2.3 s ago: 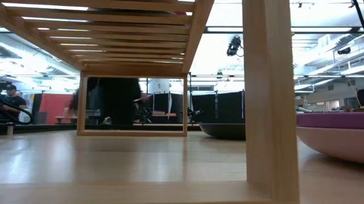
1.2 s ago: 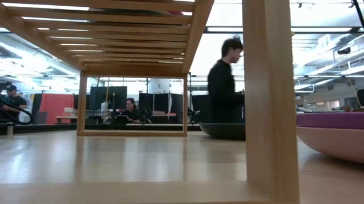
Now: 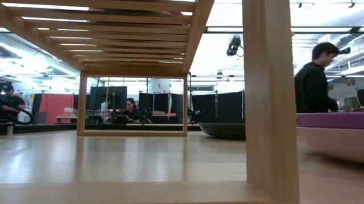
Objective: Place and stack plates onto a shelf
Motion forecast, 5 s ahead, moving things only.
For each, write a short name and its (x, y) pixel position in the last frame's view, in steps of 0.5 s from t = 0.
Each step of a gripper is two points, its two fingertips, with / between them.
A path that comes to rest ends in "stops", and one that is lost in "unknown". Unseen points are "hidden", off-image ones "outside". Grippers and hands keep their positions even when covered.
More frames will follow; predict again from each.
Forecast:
purple plate: (334, 122) (334, 122) (334, 122) (334, 122) (333, 123) (333, 108) (333, 82) (329, 39) hidden (209, 2) (192, 3)
black robot gripper: outside outside (299, 113)/(323, 112) (305, 122)/(326, 123) (311, 124)/(322, 125) (313, 107)/(319, 108) (312, 79)/(317, 80) (303, 31)/(308, 32) outside outside outside

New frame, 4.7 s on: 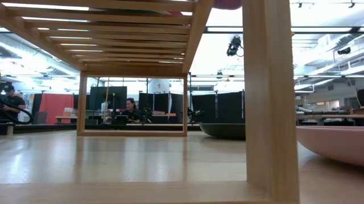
purple plate: (209, 2) (181, 3) (162, 5) (159, 5) hidden hidden hidden hidden hidden hidden hidden

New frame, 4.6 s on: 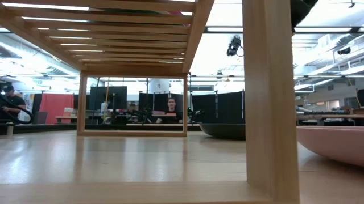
black robot gripper: (271, 45)/(286, 45) (269, 51)/(284, 52) (268, 57)/(283, 58) stops

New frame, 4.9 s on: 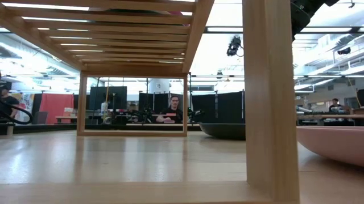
black plate: (240, 131) (240, 131) (240, 131) (240, 131) (240, 131) (240, 131) (239, 131) (247, 130) (260, 121) (262, 93) (257, 66)
black robot gripper: (267, 57)/(283, 58) (269, 67)/(285, 68) (270, 77)/(286, 79) (271, 90)/(287, 92) (270, 116)/(285, 121) (270, 123)/(282, 128) (272, 126)/(278, 130) (273, 125)/(276, 128) (276, 111)/(279, 113) (275, 80)/(279, 83) (270, 50)/(273, 52)

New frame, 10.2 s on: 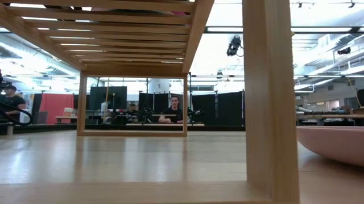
pink plate: (338, 144) (338, 144) (338, 144) (338, 144) (338, 144) (338, 144) (338, 144) (338, 144) (338, 144) (343, 141) (336, 114)
black robot gripper: outside outside outside outside outside (326, 58)/(354, 46) (339, 118)/(362, 116) (345, 128)/(362, 126) (351, 137)/(363, 136) (357, 133)/(363, 133) (327, 98)/(331, 96)

